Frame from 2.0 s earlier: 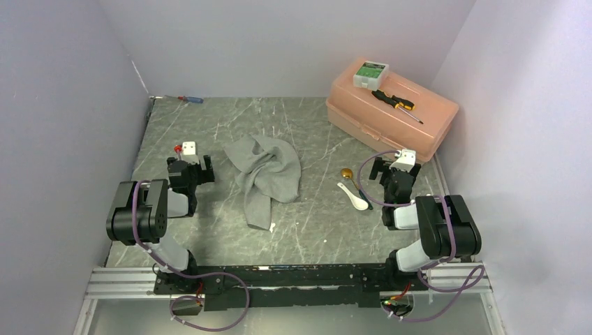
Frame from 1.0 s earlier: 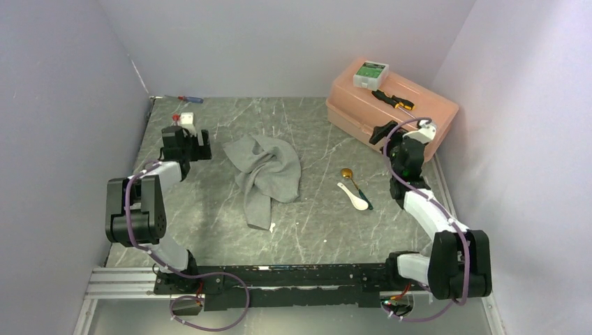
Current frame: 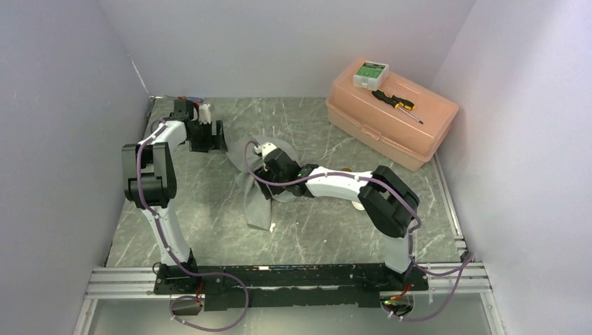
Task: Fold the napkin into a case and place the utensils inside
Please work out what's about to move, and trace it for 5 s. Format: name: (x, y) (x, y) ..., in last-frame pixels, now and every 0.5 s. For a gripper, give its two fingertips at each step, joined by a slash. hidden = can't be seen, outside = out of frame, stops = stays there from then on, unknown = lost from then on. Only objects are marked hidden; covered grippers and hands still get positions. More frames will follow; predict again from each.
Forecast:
grey cloth napkin: (265, 174) (265, 174) (264, 173) (251, 166) (250, 164) (248, 166) stops
robot's left gripper: (209, 151)/(227, 150) (227, 151)/(234, 151) (229, 143)/(229, 143) (212, 119)/(212, 119) (208, 117)/(208, 117) (211, 121)/(211, 121) (210, 120)/(210, 120) (207, 122)/(217, 126) (220, 129)/(232, 140) (247, 134)/(250, 152) (260, 154)/(260, 154)
robot's right gripper: (263, 191)/(277, 181) (286, 176)/(286, 176) (274, 181)/(286, 175) (255, 181)/(263, 175) (294, 162)/(298, 161) (238, 133)/(253, 125) (251, 138)/(252, 138) (261, 127)/(261, 127) (263, 136)/(263, 136) (262, 151)/(263, 151) (264, 156)/(264, 156)

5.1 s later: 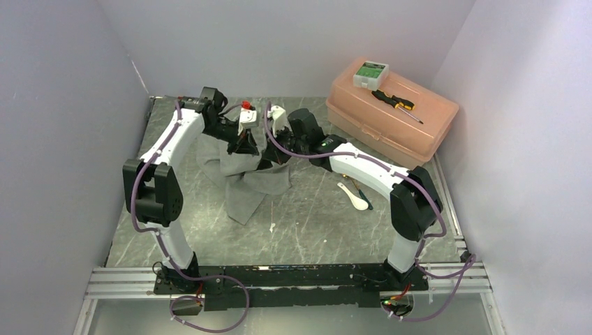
grey cloth napkin: (244, 165) (242, 167) (239, 169) (239, 169) (239, 169) (241, 159) (243, 147) (243, 134) (241, 107) (242, 159) (242, 187)
robot's left gripper: (260, 152)/(260, 152) (249, 133)/(249, 133) (242, 124)/(242, 124) (238, 122)/(238, 122) (234, 118)/(234, 118) (220, 105)/(220, 105) (211, 96)/(211, 96) (210, 63)/(210, 63) (205, 55)/(205, 55) (209, 207)/(212, 227) (201, 167)/(211, 184)
robot's right gripper: (264, 156)/(265, 155) (260, 159)/(277, 149) (244, 173)/(263, 163) (229, 179)/(249, 166) (228, 173)/(240, 167) (273, 137)/(273, 137) (285, 124)/(285, 123) (284, 63)/(284, 63) (287, 78)/(288, 78) (293, 210)/(293, 209) (279, 185)/(291, 174)

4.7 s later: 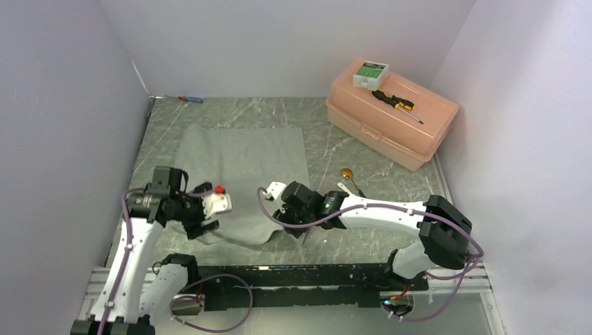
robot's left gripper: (208, 205)/(213, 229) (198, 162)/(209, 175) (193, 156)/(203, 167) (195, 133)/(205, 144) (183, 134)/(197, 151) (180, 182)/(187, 200) (181, 202)/(181, 222) (186, 200)/(187, 218) (190, 207)/(191, 218) (188, 195)/(188, 195) (193, 208)/(193, 228)
robot's right gripper: (287, 229)/(293, 221) (287, 152)/(300, 145) (288, 152)/(295, 149) (298, 132)/(307, 130) (293, 133)/(293, 133) (298, 133)/(298, 133) (281, 167)/(299, 155) (282, 236)/(288, 215) (283, 244)/(285, 231) (287, 223)/(287, 223) (290, 216)/(291, 215)

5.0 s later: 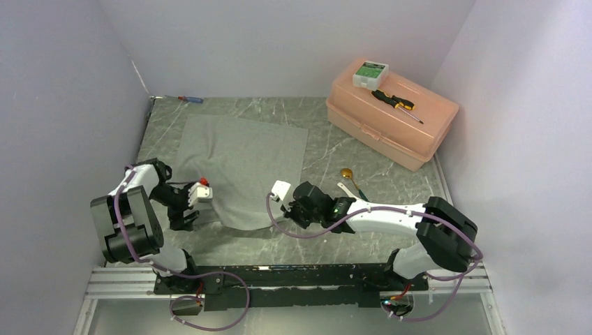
grey cloth napkin: (240, 173) (239, 172) (242, 173) (247, 177) (250, 179) (248, 173) (247, 167) stops
robot's left gripper: (192, 209)/(193, 229) (190, 210)/(190, 211) (184, 196)/(184, 196) (185, 218)/(185, 218) (190, 185)/(190, 185) (203, 150)/(203, 150) (207, 143)/(207, 143) (210, 142)/(210, 142) stops
robot's right gripper: (291, 215)/(291, 215) (294, 209)/(294, 209) (297, 214)/(297, 214) (306, 238)/(306, 238) (305, 212)/(305, 212) (304, 177)/(304, 177) (308, 162)/(309, 161) (311, 158)/(313, 157) (311, 149)/(319, 148) (303, 152)/(313, 149) (307, 152)/(316, 151)

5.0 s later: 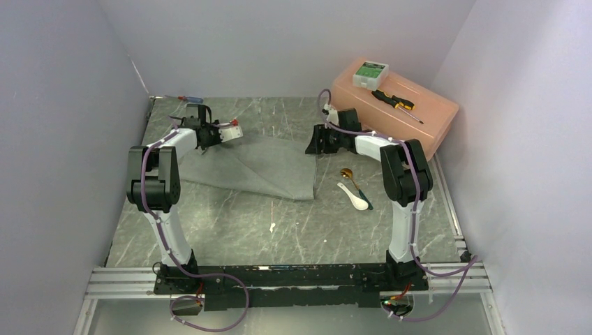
robot's left gripper: (213, 139)/(213, 139) (214, 142)/(214, 142) (214, 142)/(214, 142) (211, 136)/(211, 136) (210, 128)/(211, 133) (208, 134)/(209, 139) (189, 141)/(192, 146) (194, 151)/(197, 156) (194, 173)/(195, 176) stops
robot's right gripper: (306, 152)/(316, 151) (307, 148)/(315, 148) (310, 150)/(311, 150) (318, 144)/(318, 144) (318, 145)/(318, 145) (318, 144)/(318, 144) (318, 145)/(319, 145) (302, 147)/(309, 145) (294, 195)/(294, 195) (288, 196)/(289, 196) (297, 193)/(297, 193)

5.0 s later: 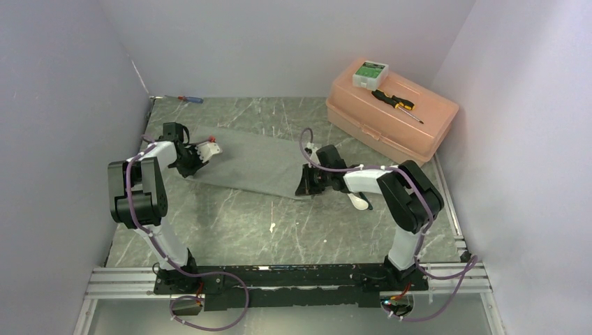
robot's left gripper: (192, 169)/(194, 173) (191, 166)/(198, 178) (185, 158)/(193, 169) (186, 172)/(193, 181) (186, 172)/(193, 181) (180, 162)/(189, 171) (184, 173)/(192, 181) (182, 162)/(189, 169) (191, 175)/(197, 182) (189, 177)/(195, 184) (185, 174)/(192, 180)
robot's right gripper: (297, 193)/(297, 193) (309, 192)/(309, 192) (315, 187)/(323, 186) (318, 201)/(328, 202) (314, 196)/(320, 198) (320, 197)/(320, 197) (332, 196)/(337, 197) (326, 196)/(337, 199) (329, 195)/(333, 197) (326, 187)/(326, 187) (281, 172)/(281, 172)

